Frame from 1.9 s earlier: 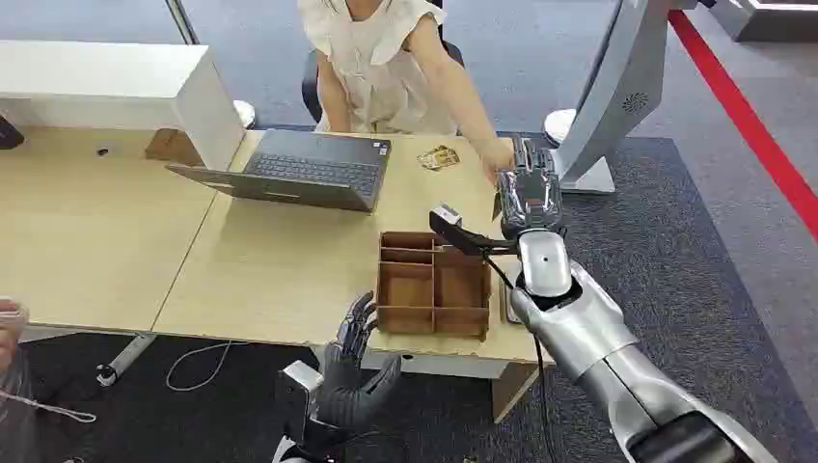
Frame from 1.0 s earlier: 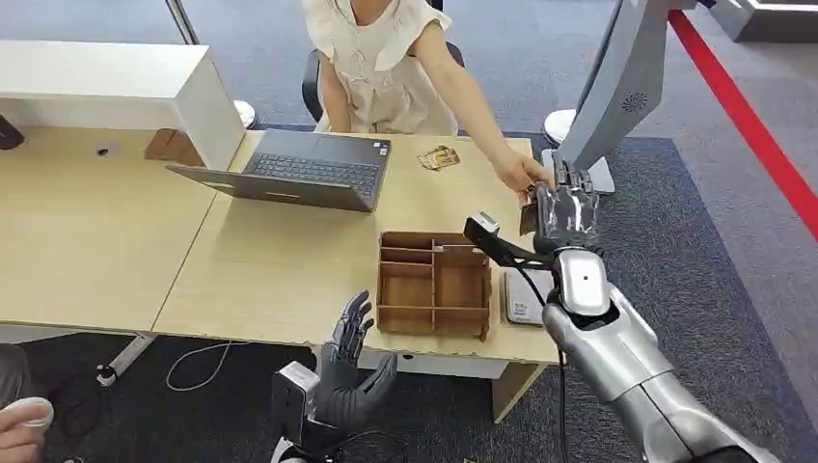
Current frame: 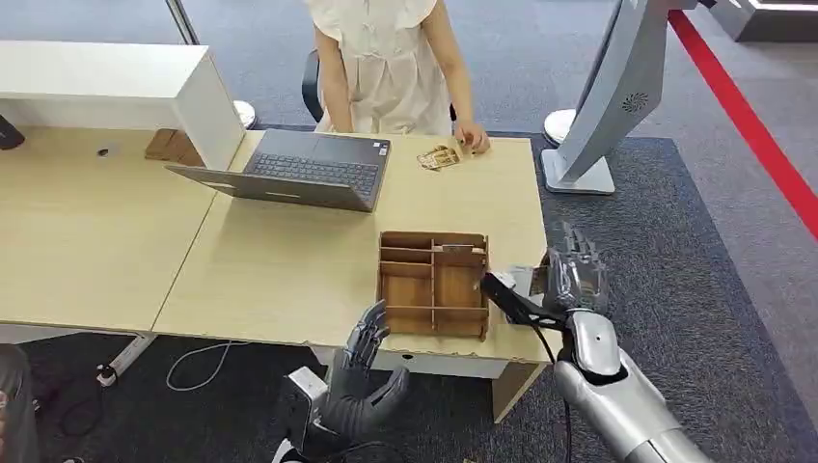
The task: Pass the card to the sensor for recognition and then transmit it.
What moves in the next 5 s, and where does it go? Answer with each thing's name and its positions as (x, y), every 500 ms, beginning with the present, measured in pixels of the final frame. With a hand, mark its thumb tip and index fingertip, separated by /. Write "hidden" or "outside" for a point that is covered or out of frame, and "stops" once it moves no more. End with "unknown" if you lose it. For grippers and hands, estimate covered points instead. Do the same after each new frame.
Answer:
gold printed card: (542, 279) (528, 283) (518, 285) (523, 279) (529, 272) (531, 258) (514, 210) (499, 171) (497, 171) (495, 163) (494, 128)
left robot hand: (404, 370)/(383, 301) (408, 371)/(389, 302) (411, 372)/(394, 303) (411, 371)/(393, 303) (410, 370)/(392, 302) (411, 370)/(393, 302) (421, 371)/(405, 303) (431, 373)/(416, 304) (438, 375)/(424, 306) stops
right robot hand: (550, 253)/(566, 224) (535, 255)/(549, 224) (524, 256)/(537, 223) (530, 250)/(546, 217) (537, 245)/(555, 211) (538, 231)/(558, 196) (517, 183)/(533, 148) (499, 145)/(513, 109) (498, 145)/(511, 111) (496, 144)/(507, 113) (494, 139)/(502, 101)
seated person's hand: (460, 141)/(468, 151) (459, 141)/(467, 152) (459, 142)/(467, 153) (459, 142)/(467, 153) (459, 142)/(467, 153) (459, 142)/(467, 153) (459, 140)/(467, 151) (462, 141)/(470, 151) (480, 151)/(490, 156) (489, 152)/(501, 155) (491, 120)/(503, 125)
bystander's hand: (3, 398)/(4, 412) (15, 396)/(17, 410) (24, 395)/(27, 409) outside outside outside outside outside outside outside outside

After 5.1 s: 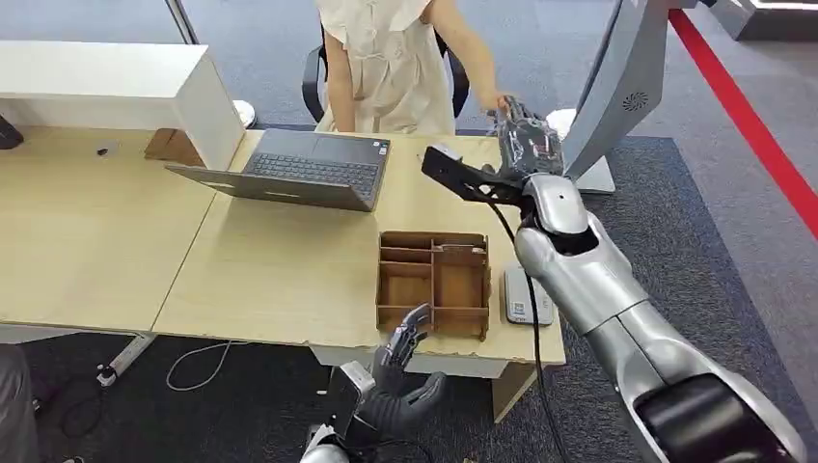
gold printed card: (493, 123) (462, 114) (446, 147) (442, 154) stops
left robot hand: (441, 373)/(427, 304) (408, 358)/(379, 291) (371, 356)/(335, 289) (369, 357)/(334, 288) (388, 364)/(360, 289) (394, 364)/(369, 289) (402, 366)/(380, 290) (410, 368)/(390, 292) stops
right robot hand: (493, 138)/(501, 98) (509, 155)/(549, 93) (494, 247)/(553, 176) (492, 258)/(544, 182) (478, 267)/(497, 192) (467, 273)/(476, 205) (461, 276)/(465, 213) (455, 269)/(458, 206) (450, 261)/(452, 200) (452, 258)/(454, 204) (456, 237)/(461, 203)
seated person's hand: (492, 114)/(504, 120) (471, 109)/(475, 119) (453, 136)/(459, 142) stops

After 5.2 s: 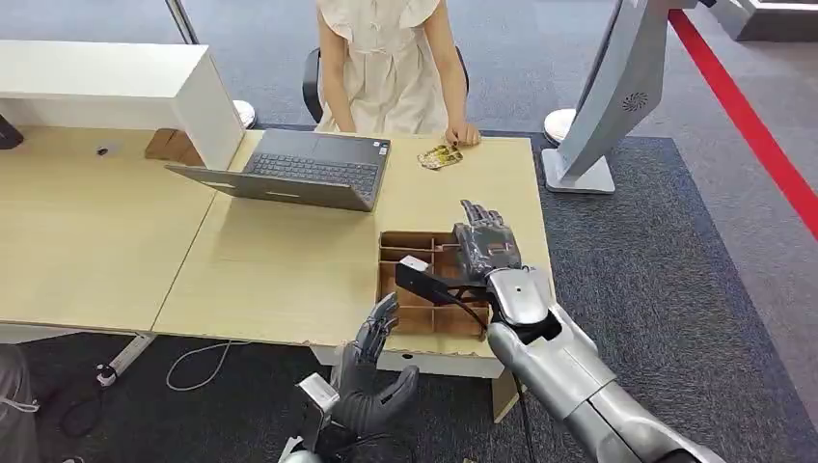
tan printed card: (459, 246) (466, 245) (485, 220) (512, 212) (519, 236) (510, 267) (503, 279) (503, 279) (518, 266) (507, 235) (489, 198)
left robot hand: (415, 367)/(395, 293) (417, 370)/(399, 294) (418, 371)/(400, 295) (416, 367)/(395, 293) (415, 365)/(394, 293) (414, 365)/(393, 293) (412, 363)/(389, 293) (407, 360)/(382, 293) (401, 356)/(376, 290) (404, 355)/(378, 287) (409, 354)/(383, 285)
right robot hand: (458, 228)/(464, 202) (468, 228)/(476, 201) (485, 205)/(502, 166) (516, 196)/(538, 152) (521, 222)/(547, 179) (511, 251)/(531, 213) (504, 263)/(521, 228) (506, 262)/(524, 230) (520, 252)/(541, 219) (509, 220)/(533, 181) (492, 184)/(518, 137)
seated person's hand: (450, 138)/(458, 145) (451, 139)/(458, 145) (450, 138)/(458, 145) (461, 103)/(471, 118) (459, 126)/(463, 139) (461, 141)/(465, 150) (461, 143)/(466, 152) (460, 143)/(465, 152) (460, 143)/(465, 152) (461, 133)/(467, 145) (463, 120)/(469, 136)

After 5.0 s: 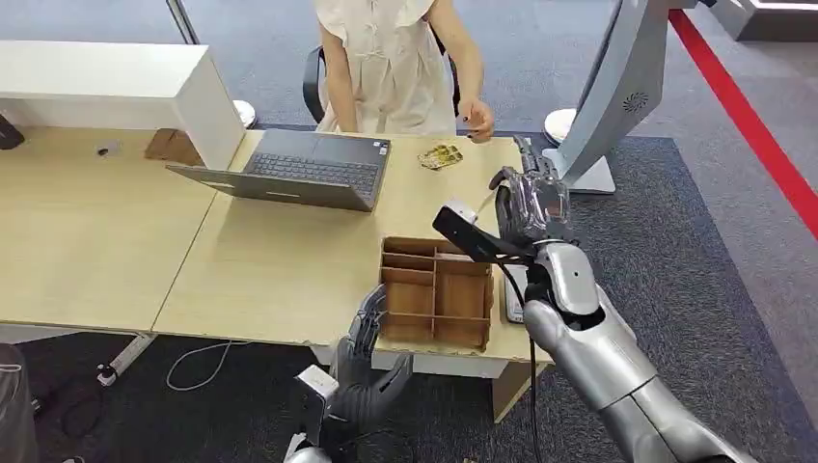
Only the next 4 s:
tan printed card: (489, 198) (472, 189) (476, 178) (484, 155) (484, 144) (469, 140) (445, 148) (442, 153) (441, 155)
left robot hand: (409, 354)/(383, 285) (416, 356)/(391, 287) (422, 358)/(398, 288) (426, 360)/(403, 288) (424, 357)/(399, 285) (402, 351)/(371, 282) (355, 345)/(313, 280) (323, 348)/(275, 286) (312, 352)/(261, 293)
right robot hand: (492, 184)/(518, 137) (473, 176)/(498, 128) (473, 177)/(495, 129) (474, 173)/(493, 120) (466, 169)/(488, 97) (479, 172)/(525, 92) (505, 217)/(580, 141) (476, 287)/(538, 208) (435, 313)/(482, 229)
seated person's hand: (463, 120)/(469, 136) (462, 150)/(476, 165) (470, 170)/(483, 170) (481, 151)/(493, 151) (486, 137)/(497, 136) (478, 130)/(484, 132) (459, 137)/(460, 146) (448, 144)/(454, 156) (435, 145)/(446, 160)

